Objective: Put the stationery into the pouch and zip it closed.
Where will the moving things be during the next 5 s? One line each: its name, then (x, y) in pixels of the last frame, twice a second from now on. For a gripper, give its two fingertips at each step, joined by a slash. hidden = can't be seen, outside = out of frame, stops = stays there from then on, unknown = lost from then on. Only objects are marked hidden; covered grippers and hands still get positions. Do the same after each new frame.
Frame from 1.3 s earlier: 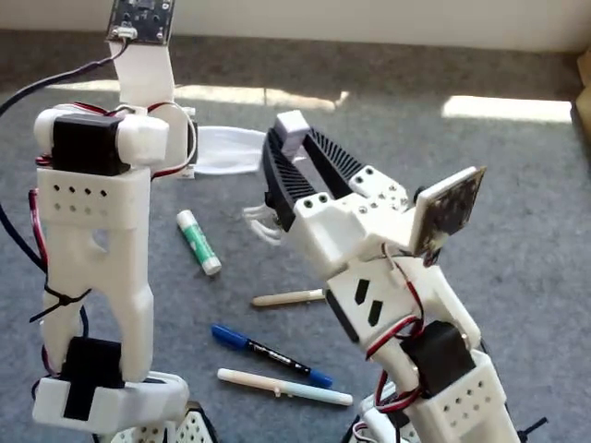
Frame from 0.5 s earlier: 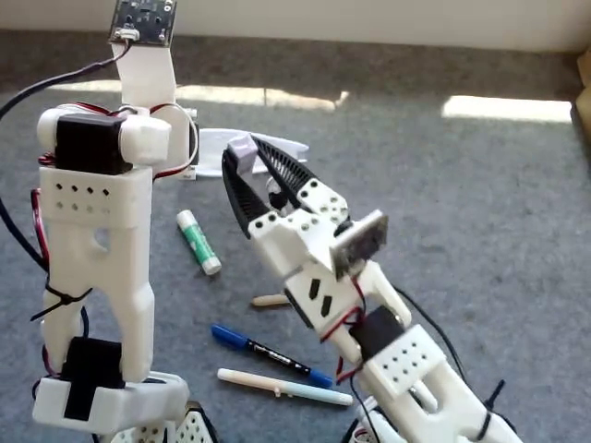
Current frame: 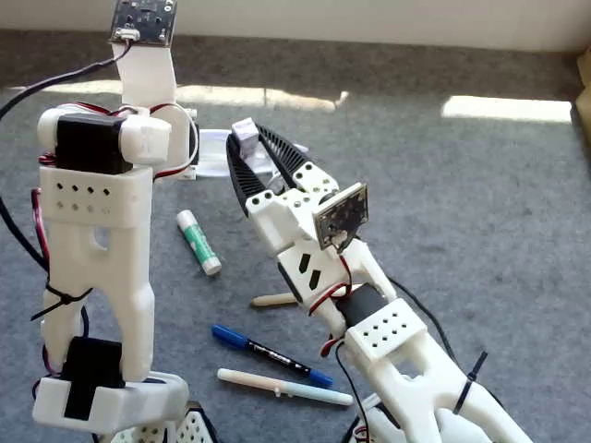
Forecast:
translucent white zip pouch: (243, 155) (243, 156) (242, 157) (242, 158) (204, 154) (166, 150) (165, 150) (163, 150) (163, 150) (152, 146) (151, 145)
green and white glue stick: (199, 243) (199, 243) (199, 243) (199, 243) (199, 243) (199, 243) hidden hidden (190, 230) (185, 225) (178, 220)
left gripper: (177, 157)/(185, 157) (178, 157)/(185, 157) (178, 157)/(185, 157) (178, 157)/(186, 157) (141, 156)/(148, 155) (103, 154)/(111, 152) (102, 154)/(109, 152) (100, 154)/(108, 152) (100, 154)/(107, 152) (90, 151)/(97, 150) (89, 151)/(96, 150)
right gripper: (231, 136)/(256, 125) (231, 151)/(256, 137) (232, 166)/(257, 149) (233, 181)/(258, 162) (212, 230)/(240, 210) (192, 279)/(223, 259) (190, 275)/(222, 256) (191, 271)/(222, 252) (203, 264)/(230, 241) (196, 251)/(224, 231) (195, 243)/(220, 221)

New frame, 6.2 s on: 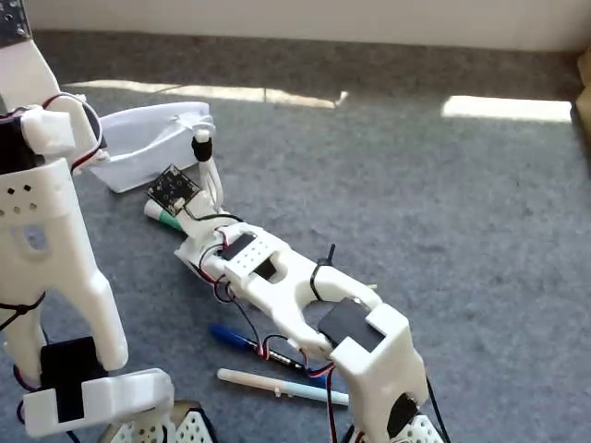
translucent white zip pouch: (151, 145) (151, 145) (163, 145) (184, 148) (192, 154) (200, 159) (205, 163) (203, 163) (202, 163) (199, 163) (194, 162)
green and white glue stick: (175, 223) (179, 235) (208, 245) (247, 251) (279, 264) (311, 278) (327, 291) (316, 302) (306, 313) (300, 319) hidden
left gripper: (89, 151)/(96, 150) (89, 151)/(96, 150) (106, 151)/(113, 150) (134, 153)/(141, 152) (137, 159)/(145, 157) (141, 164)/(148, 163) (143, 167)/(150, 166) (141, 168)/(148, 167) (139, 169)/(147, 168) (136, 169)/(143, 168) (130, 168)/(137, 167)
right gripper: (185, 245)/(202, 225) (191, 254)/(204, 238) (219, 267)/(233, 251) (258, 276)/(273, 261) (286, 289)/(302, 273) (315, 301)/(331, 286) (330, 309)/(348, 294) (326, 310)/(346, 296) (323, 311)/(345, 298) (309, 314)/(335, 300) (281, 321)/(312, 304)

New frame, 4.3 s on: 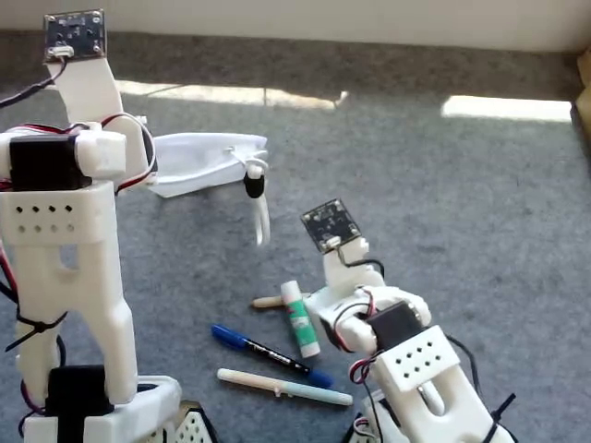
translucent white zip pouch: (201, 163) (196, 162) (192, 162) (192, 162) (192, 162) (192, 162) (199, 169) (208, 177) stops
green and white glue stick: (300, 319) hidden hidden (286, 330) (287, 330) hidden hidden (277, 295) (259, 251) (239, 196) (210, 154)
left gripper: (139, 169)/(146, 168) (132, 168)/(140, 167) (127, 168)/(135, 167) (127, 168)/(135, 167) (127, 168)/(135, 167) (128, 168)/(135, 168) (136, 175)/(143, 174) (144, 182)/(152, 181) stops
right gripper: (320, 312)/(344, 299) (292, 318)/(321, 303) (269, 323)/(302, 305) (264, 319)/(294, 302) (266, 318)/(286, 304) (270, 317)/(288, 304) (268, 312)/(286, 299) (259, 297)/(280, 282) (241, 251)/(268, 233) (220, 196)/(251, 174) (191, 151)/(223, 129)

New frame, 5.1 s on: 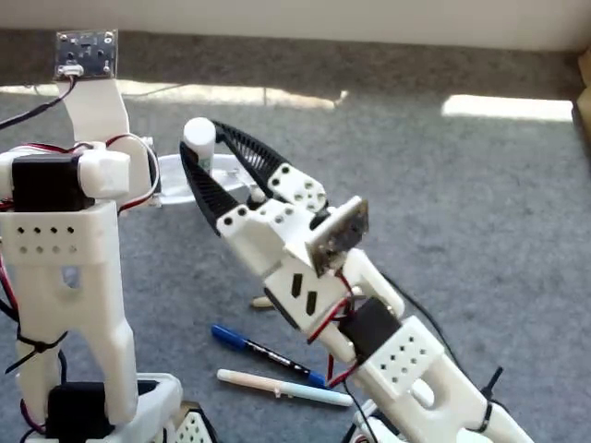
green and white glue stick: (200, 148) (185, 146) (194, 171) (201, 167) (208, 164) (209, 166) (204, 173) (198, 180) stops
right gripper: (182, 143)/(213, 122) (166, 141)/(193, 122) (172, 169)/(194, 148) (178, 165)/(201, 144) (186, 162)/(208, 139) (196, 162)/(218, 135) (207, 161)/(230, 135) (218, 160)/(242, 135) (246, 197)/(271, 171) (303, 208)/(330, 198) (320, 212)/(347, 210)

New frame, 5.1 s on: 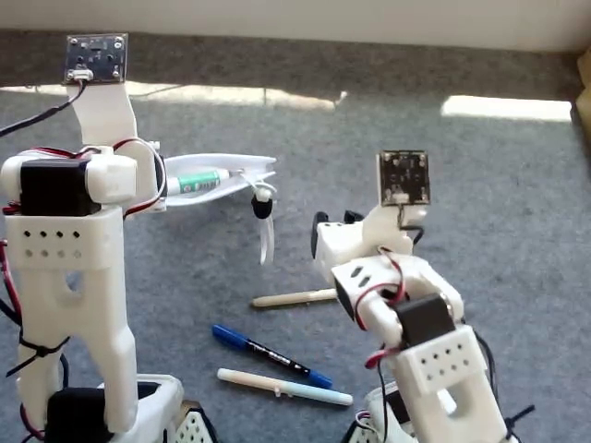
beige pen: (314, 295) (314, 295) (314, 295) (316, 297) (326, 304) (333, 308) (331, 296) (330, 286) (324, 277) (312, 261) (300, 258)
right gripper: (320, 213)/(348, 211) (319, 237)/(351, 236) (327, 260)/(359, 260) (334, 278)/(365, 280) (338, 276)/(362, 280) (341, 272)/(360, 277) (338, 261)/(357, 266) (337, 246)/(356, 251) (331, 228)/(351, 232) (319, 215)/(341, 218) (304, 218)/(324, 217)

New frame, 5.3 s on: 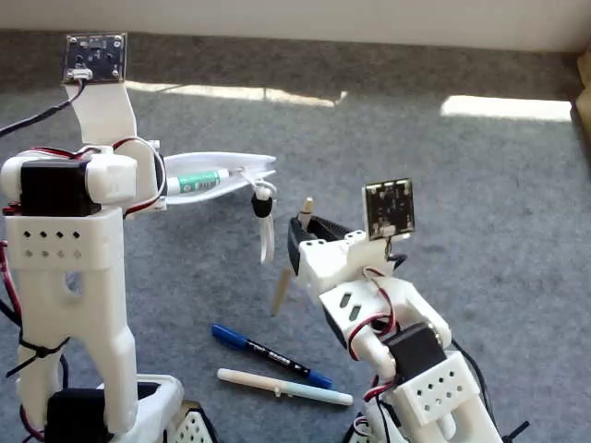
beige pen: (292, 257) (249, 235) (238, 208) (237, 190) (224, 195) (211, 200) (200, 193) (192, 187) (190, 186) stops
right gripper: (295, 219)/(313, 217) (248, 210)/(270, 202) (240, 193)/(261, 181) (236, 187)/(252, 174) (219, 199)/(233, 186) (201, 211)/(214, 198) (205, 223)/(221, 202) (215, 240)/(231, 220) (219, 274)/(236, 253) (224, 309)/(241, 286) (226, 330)/(244, 305)

